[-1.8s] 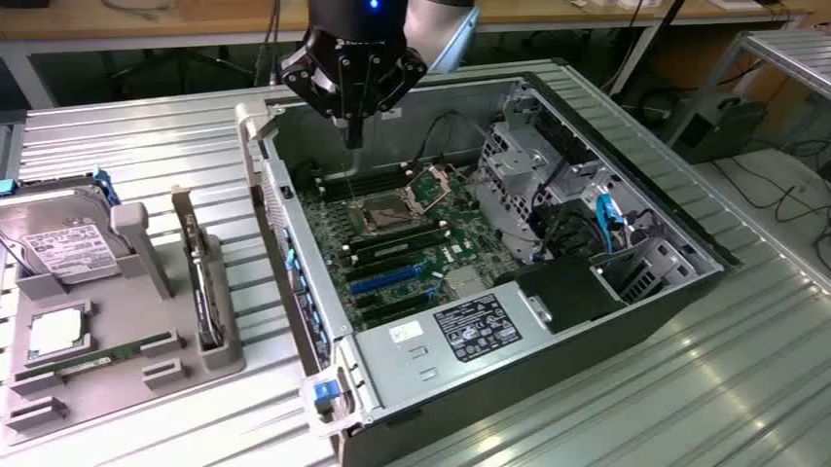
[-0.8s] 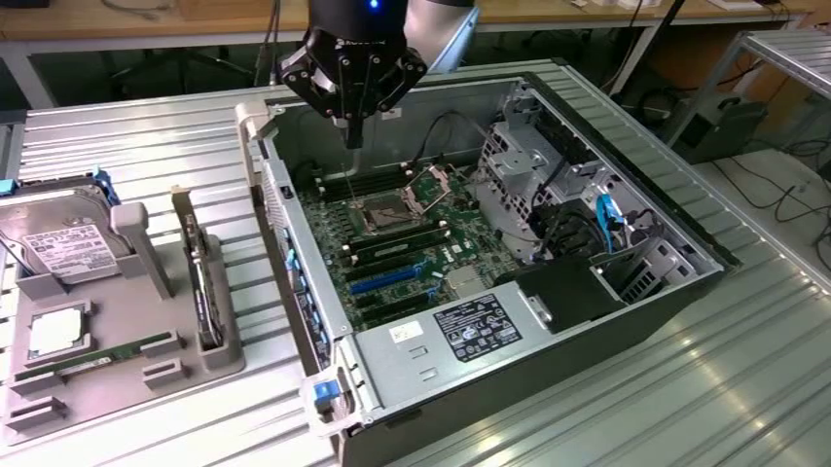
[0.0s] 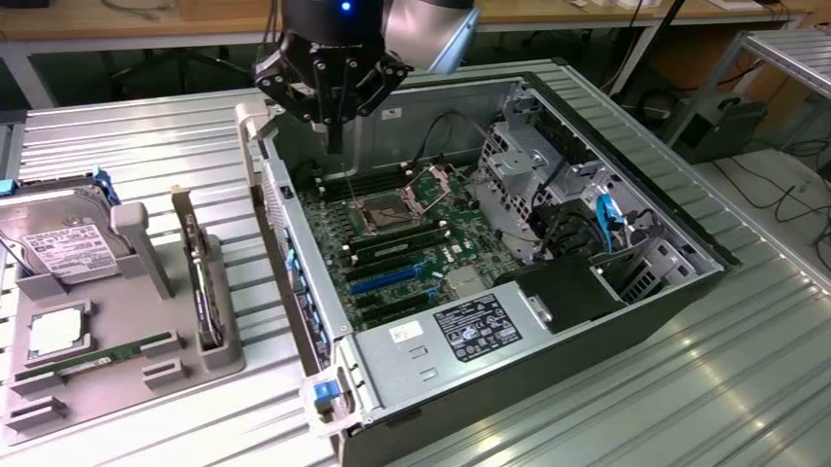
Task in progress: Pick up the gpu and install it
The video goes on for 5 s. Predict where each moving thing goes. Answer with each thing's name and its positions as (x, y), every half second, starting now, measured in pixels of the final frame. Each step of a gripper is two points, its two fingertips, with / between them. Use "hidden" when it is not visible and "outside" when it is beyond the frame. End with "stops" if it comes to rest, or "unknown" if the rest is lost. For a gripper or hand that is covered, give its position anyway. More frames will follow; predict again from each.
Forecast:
gripper: (332, 149)/(331, 149) (302, 158)/(302, 158) (282, 168)/(282, 168) (263, 180)/(263, 180) (243, 192)/(242, 192) (217, 206)/(216, 207) (190, 221)/(189, 221) (176, 228)/(175, 229) (176, 228)/(175, 229) (176, 228)/(175, 229) (187, 227)/(163, 231)

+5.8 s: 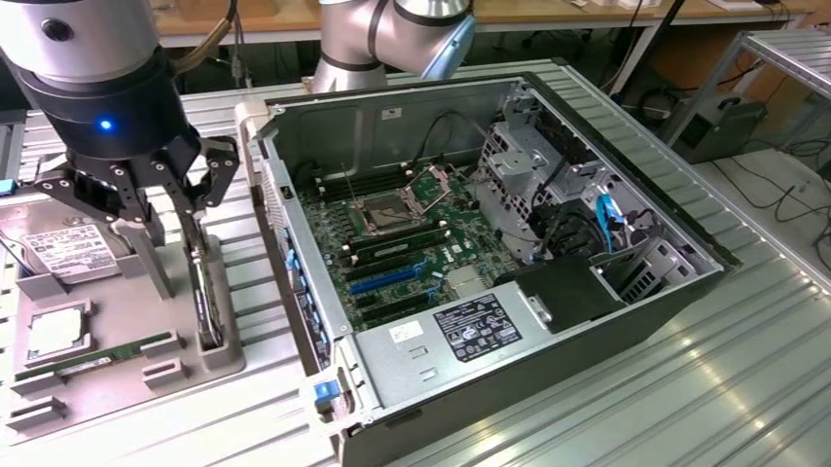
gripper: (198, 237)/(166, 243) (204, 243)/(174, 249) (208, 249)/(178, 255) (210, 255)/(181, 261) (211, 261)/(182, 267) (212, 266)/(183, 273) (211, 272)/(183, 278) (211, 279)/(184, 285) (212, 281)/(186, 288) stops

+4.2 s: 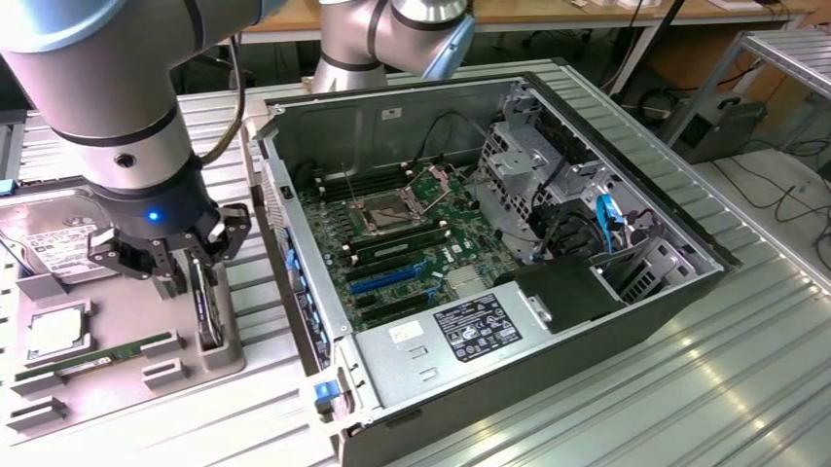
graphics card: (199, 279) (199, 279) (199, 279) (199, 279) (198, 278) (196, 274) (191, 261) (187, 246) (194, 231) (201, 216) (208, 201)
gripper: (213, 282)/(186, 288) (213, 285)/(188, 291) (209, 286)/(193, 290) (209, 286)/(194, 291) (209, 285)/(193, 290) (205, 277)/(189, 281) (200, 264)/(183, 268) (196, 249)/(178, 254) (197, 232)/(178, 237) (203, 216)/(184, 220) (213, 198)/(193, 202)

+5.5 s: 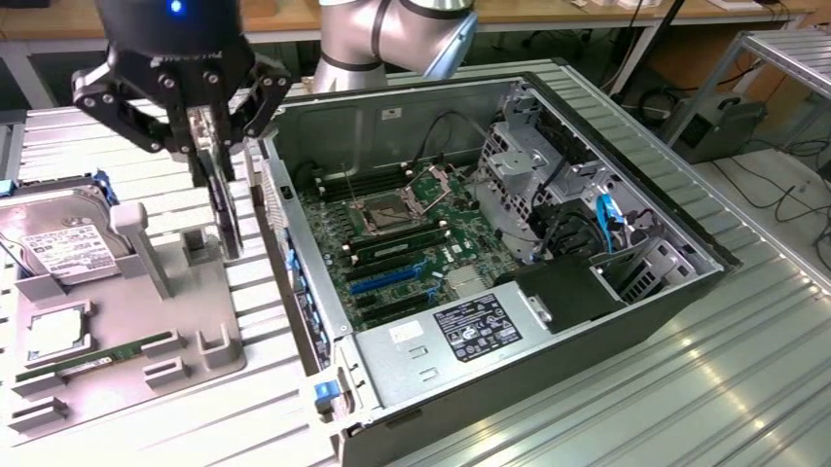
graphics card: (216, 185) (246, 167) (283, 157) (311, 155) (337, 153) (358, 154) (379, 155) (399, 155) (411, 156) (415, 156) (420, 157)
gripper: (227, 173)/(206, 177) (252, 153)/(231, 156) (288, 144)/(269, 147) (320, 139)/(301, 142) (347, 136)/(329, 138) (370, 139)/(353, 142) (391, 143)/(376, 145) (414, 147)/(400, 150) (431, 152)/(417, 154) stops

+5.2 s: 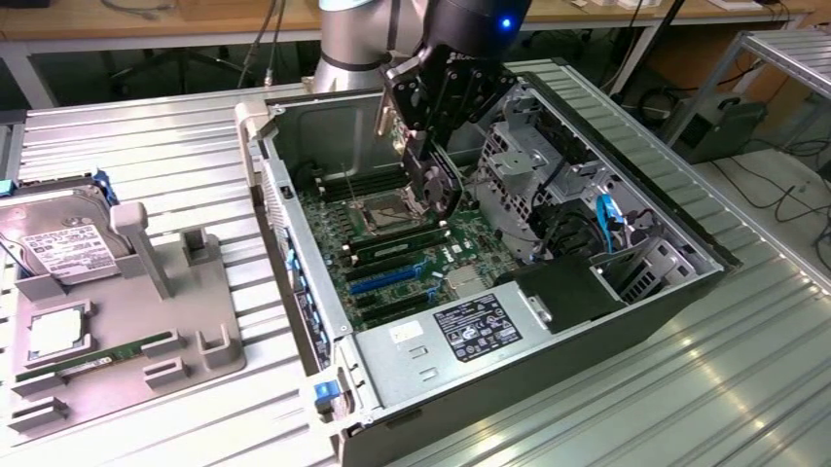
gripper: (434, 153)/(420, 155) (434, 153)/(420, 155) (434, 153)/(420, 155) (435, 154)/(422, 157) (436, 155)/(424, 159) (437, 155)/(426, 160) (438, 155)/(428, 162) (439, 155)/(431, 162) (441, 155)/(433, 163) stops

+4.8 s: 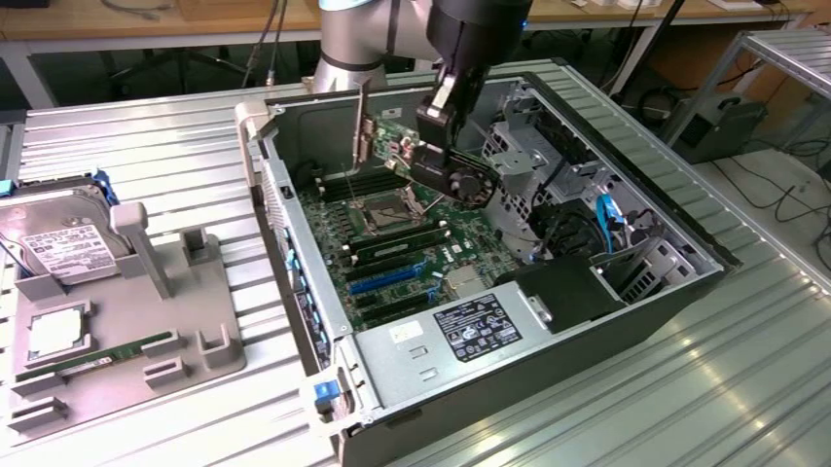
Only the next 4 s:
graphics card: (422, 158) (423, 159) (423, 160) (423, 163) (421, 167) (419, 174) (415, 180) (412, 190) (410, 196)
gripper: (442, 155)/(437, 164) (443, 155)/(439, 164) (442, 156)/(439, 166) (440, 158)/(439, 168) (438, 161)/(438, 171) (436, 165)/(438, 175) (433, 170)/(437, 181) (429, 179)/(435, 189) (428, 190)/(434, 201)

